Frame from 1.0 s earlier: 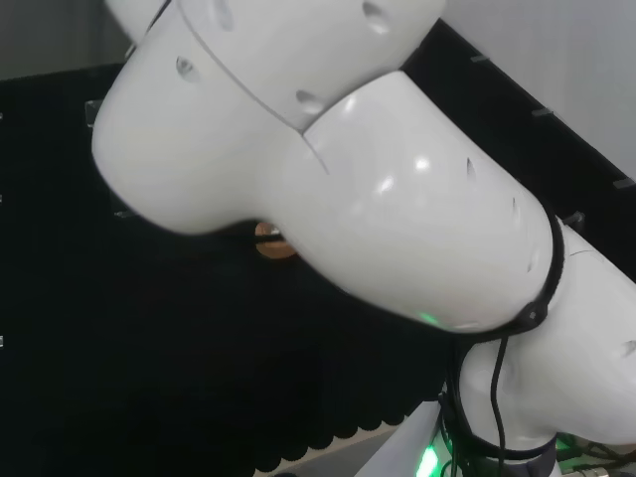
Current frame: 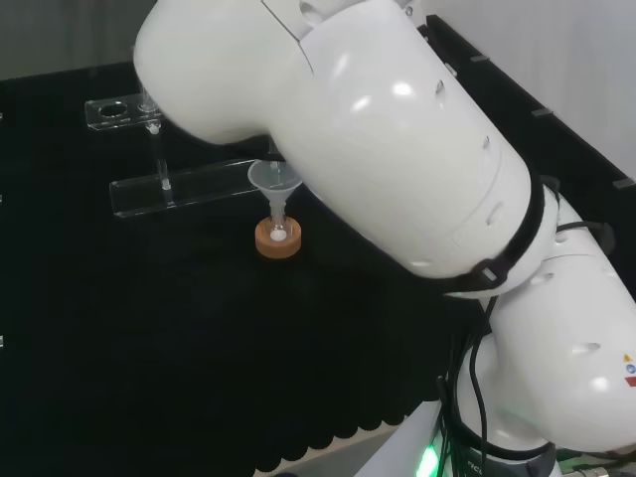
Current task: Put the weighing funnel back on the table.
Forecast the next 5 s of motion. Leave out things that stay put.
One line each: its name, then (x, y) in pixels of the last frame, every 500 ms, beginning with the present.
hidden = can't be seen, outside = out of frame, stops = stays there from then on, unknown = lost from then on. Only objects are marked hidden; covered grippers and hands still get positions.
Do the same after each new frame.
robot's hand: (369, 118) (371, 139) (373, 162) (376, 179) (375, 185) (374, 191) (370, 195) (367, 198) (368, 199) (363, 196) (365, 188)

